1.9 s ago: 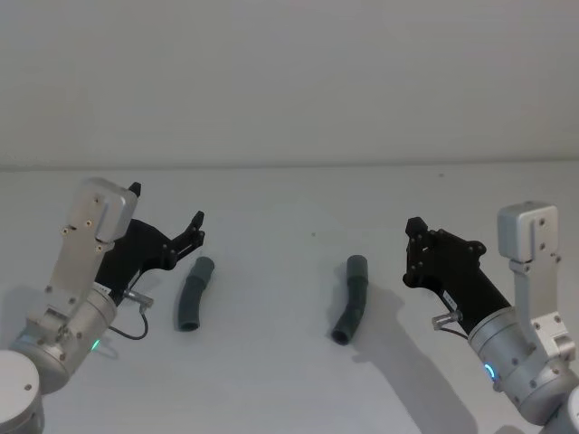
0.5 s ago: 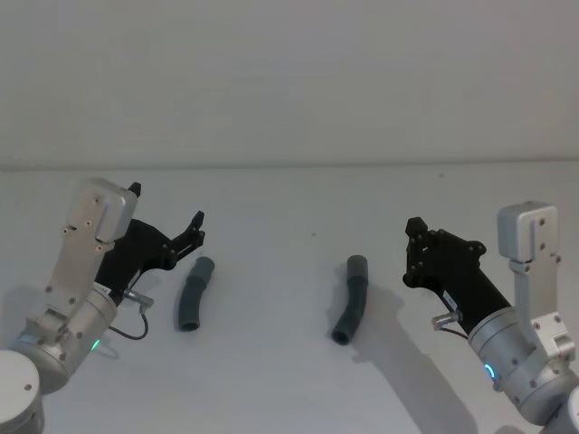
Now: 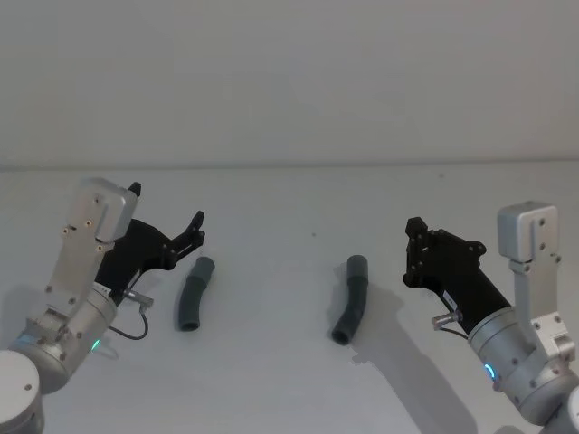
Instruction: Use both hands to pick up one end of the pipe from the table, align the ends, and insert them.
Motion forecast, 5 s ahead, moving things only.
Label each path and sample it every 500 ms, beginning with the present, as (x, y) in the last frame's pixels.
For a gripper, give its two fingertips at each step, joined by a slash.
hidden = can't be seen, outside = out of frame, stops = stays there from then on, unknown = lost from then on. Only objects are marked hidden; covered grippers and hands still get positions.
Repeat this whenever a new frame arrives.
robot's left gripper: (140, 185)/(199, 215) (140, 185)/(199, 215) (144, 187)/(203, 216) (155, 205)/(212, 228) (166, 221)/(224, 241) (163, 241)/(222, 260) (154, 260)/(213, 278) (160, 260)/(217, 277) (170, 253)/(226, 270) (180, 250)/(235, 267) (177, 257)/(233, 274)

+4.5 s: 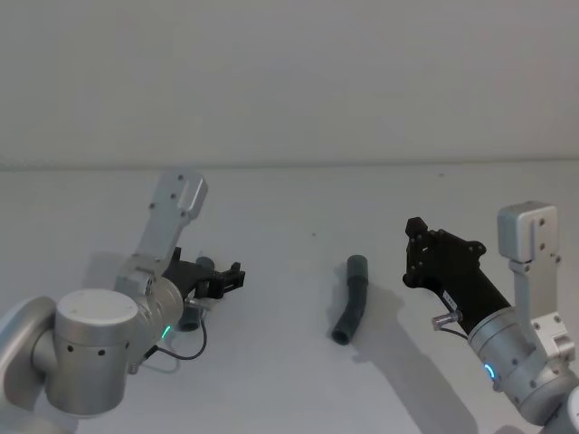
gray hose with white connector: (194, 289) (194, 289) (194, 289) (194, 289) (196, 289) (198, 289) (198, 287) (198, 276) (198, 259) (199, 254) (199, 265)
robot's left gripper: (180, 250)/(235, 267) (177, 257)/(233, 274) (179, 266)/(234, 282) (182, 274)/(231, 287) (186, 278)/(221, 286) (194, 279)/(212, 284) (195, 279)/(213, 284) (196, 270)/(214, 275) (198, 245)/(215, 253) (204, 238)/(218, 250) (211, 252)/(221, 267)

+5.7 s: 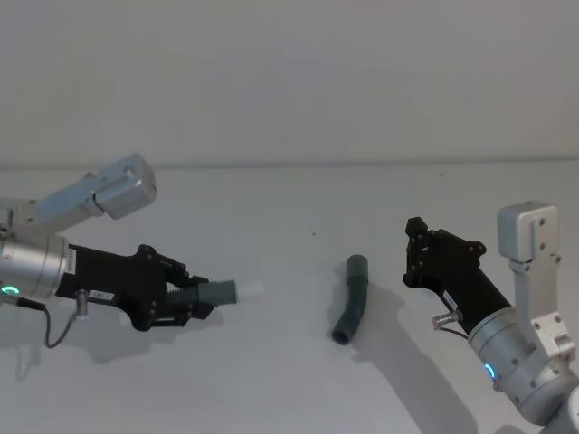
gray hose with white connector: (196, 295) (192, 302) (189, 309) (185, 315) stops
robot's left gripper: (206, 290)/(209, 309) (200, 306)/(198, 326) stops
robot's right gripper: (411, 221)/(413, 220) (411, 221)/(413, 220) (411, 221)/(413, 220) (403, 218)/(405, 217) (380, 219)/(388, 216) (359, 247)/(395, 234) (332, 272)/(389, 250) (324, 278)/(378, 258) (327, 280)/(378, 262) (330, 280)/(380, 264) (336, 282)/(385, 266)

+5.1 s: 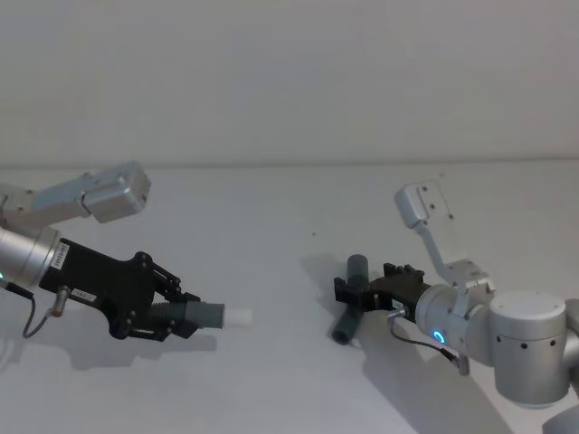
gray hose with open socket: (356, 300) (357, 301) (363, 304) (360, 296) (356, 276) (354, 264) (355, 267) (364, 291) (367, 311) (360, 317) (349, 318)
robot's right gripper: (337, 282)/(385, 266) (342, 282)/(369, 271) (345, 284)/(357, 278) (339, 278)/(351, 271) (333, 259)/(343, 250) (328, 250)/(337, 238) (331, 261)/(337, 245) (345, 293)/(346, 274) (352, 321)/(351, 301) (341, 318)/(340, 298) (331, 324)/(329, 305)

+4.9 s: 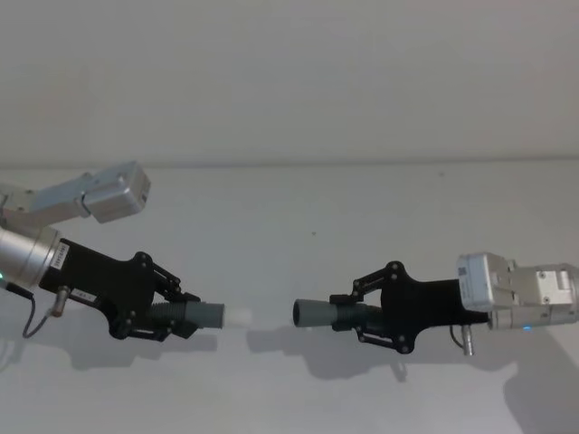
gray hose with open socket: (351, 316) (341, 325) (331, 320) (323, 318) (316, 317) (310, 316) (307, 317) (300, 317) (293, 314) (285, 309) (281, 308)
robot's right gripper: (333, 321)/(331, 302) (322, 333)/(320, 314) (312, 327)/(310, 309) (304, 324)/(302, 305) (298, 325)/(295, 307) (292, 323)/(289, 305) (287, 325)/(285, 306) (281, 325)/(279, 306) (274, 320)/(272, 301) (265, 316)/(264, 297) (261, 315)/(260, 296)

